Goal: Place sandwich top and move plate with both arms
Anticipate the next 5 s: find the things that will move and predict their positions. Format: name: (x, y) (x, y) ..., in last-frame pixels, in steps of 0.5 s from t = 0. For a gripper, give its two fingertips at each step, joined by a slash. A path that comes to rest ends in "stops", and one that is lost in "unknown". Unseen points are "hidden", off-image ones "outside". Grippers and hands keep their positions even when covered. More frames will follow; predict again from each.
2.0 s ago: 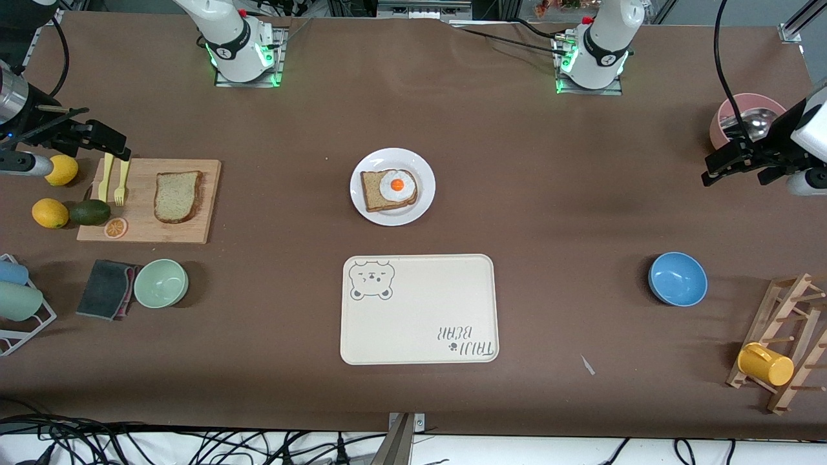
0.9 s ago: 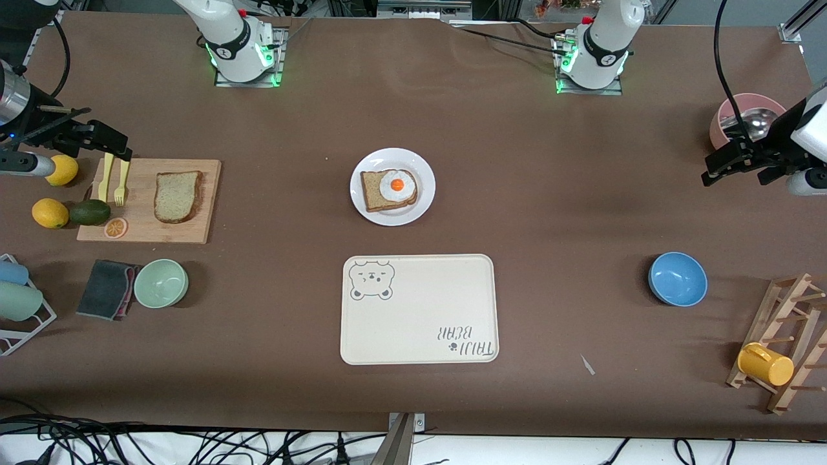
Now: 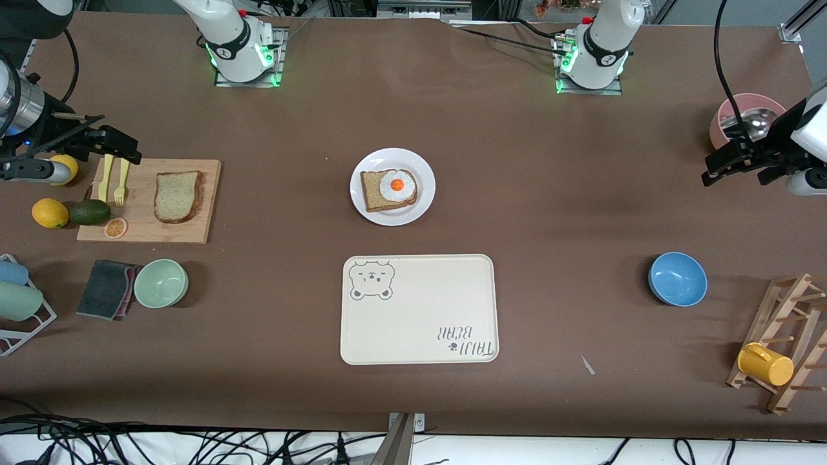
robot's right gripper: (88, 157)/(136, 159) (88, 157)/(136, 159) (90, 157)/(138, 160) (102, 174)/(149, 177) (137, 200)/(181, 203) (174, 205)/(201, 207) (172, 208)/(197, 210) (174, 209)/(196, 210) (180, 208)/(196, 209) (185, 209)/(191, 209) (178, 215)/(181, 215)

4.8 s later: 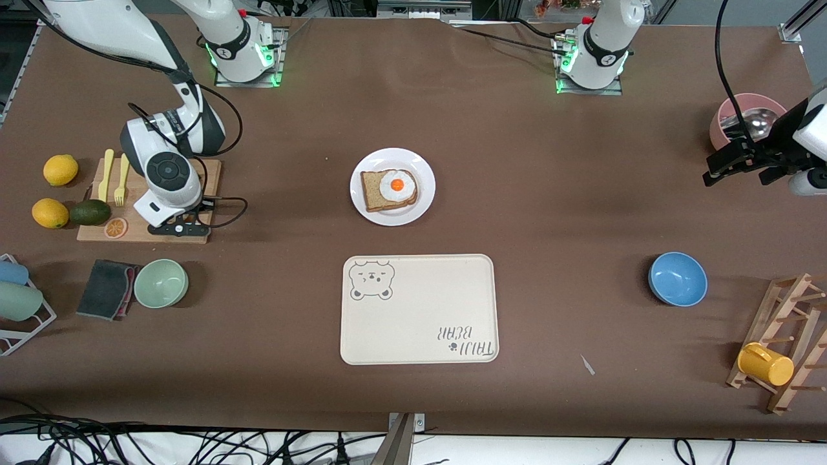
robot's left gripper: (707, 180)/(760, 179) (707, 180)/(760, 179) (707, 180)/(760, 179) (707, 180)/(760, 179) (707, 180)/(760, 179) (709, 181)/(762, 179) (710, 181)/(762, 180) (709, 181)/(762, 180) (709, 181)/(761, 180) (692, 199)/(742, 198) (673, 220)/(720, 219)
robot's right gripper: (185, 211)/(189, 211) (179, 218)/(182, 219) (225, 211)/(228, 211) (305, 212)/(308, 212) (376, 195)/(379, 195) (400, 193)/(403, 193) (400, 193)/(413, 195) (367, 208)/(404, 215) (268, 231)/(310, 232) (168, 231)/(214, 230) (72, 204)/(120, 205)

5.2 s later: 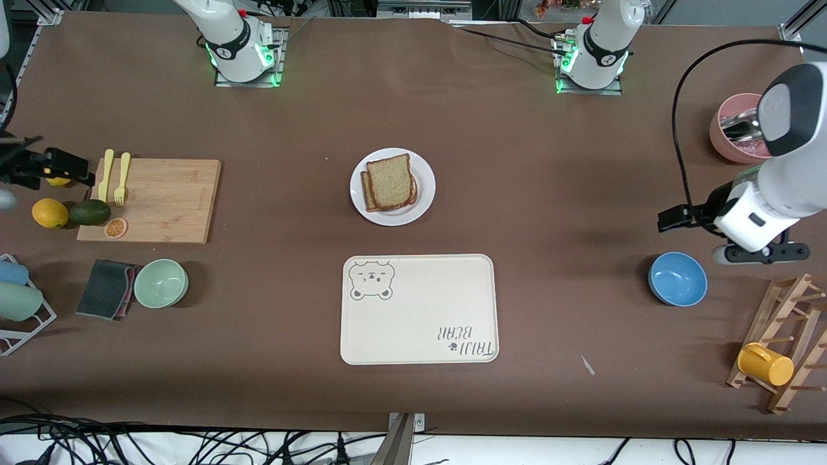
robot's left gripper: (660, 228)/(705, 226) (629, 244)/(670, 242) (589, 252)/(625, 249) (552, 246)/(582, 241) (516, 227)/(538, 228) (487, 212)/(505, 216) (458, 198)/(475, 203) (435, 180)/(451, 187) (426, 177)/(441, 184) (415, 175)/(427, 181) (415, 178)/(422, 181)
robot's right gripper: (39, 182)/(90, 179) (34, 158)/(89, 152) (42, 157)/(95, 152) (47, 159)/(100, 155) (48, 159)/(101, 154) (48, 159)/(101, 155) (46, 159)/(99, 155) (45, 158)/(97, 155) (48, 162)/(99, 158) stops

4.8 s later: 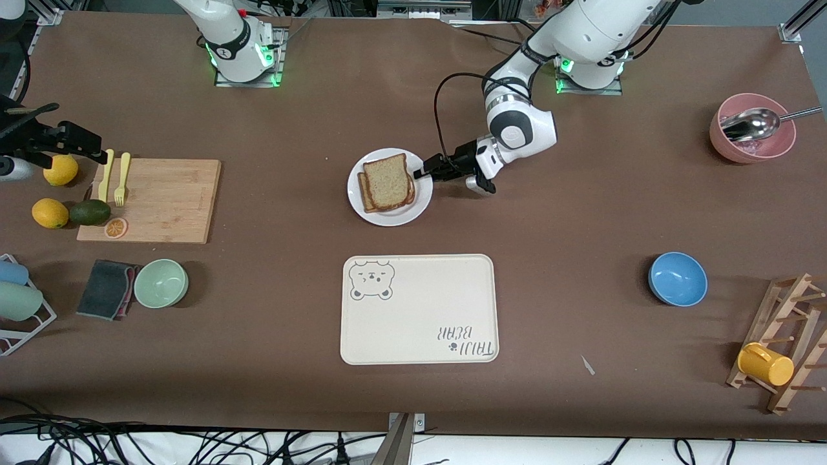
plain bread slice: (386, 181) (385, 182) (383, 183) (385, 192) (385, 204) (384, 222) (394, 260) (402, 286) (403, 292) stops
white round plate: (390, 186) (388, 187) (387, 188) (389, 197) (389, 209) (387, 227) (396, 266) (404, 291) (406, 297) stops
browned toast slice: (386, 190) (385, 191) (383, 192) (385, 201) (384, 213) (382, 232) (390, 272) (397, 297) (399, 302) stops
robot's left gripper: (414, 176)/(424, 180) (417, 179)/(420, 181) (418, 182)/(419, 182) (420, 189)/(421, 189) (423, 198)/(423, 199) (420, 212)/(421, 213) (428, 250)/(428, 250) (435, 276)/(436, 276) (435, 277)/(436, 277) (438, 281)/(443, 282) (444, 285)/(455, 286)

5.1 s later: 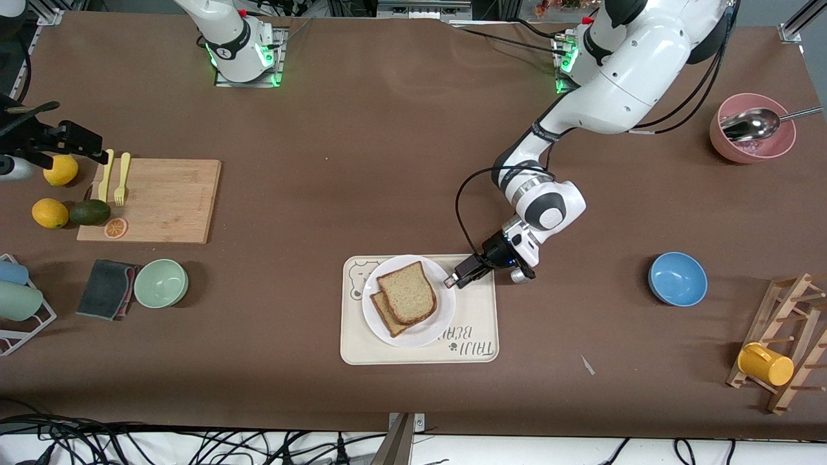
robot's left gripper: (445, 286)/(456, 287) (452, 291)/(463, 289) (473, 300)/(487, 296) (517, 297)/(535, 292) (575, 289)/(601, 285) (648, 279)/(683, 276) (691, 258)/(732, 252) (695, 225)/(742, 220) (714, 191)/(766, 186) (701, 191)/(750, 186) (702, 191)/(751, 186)

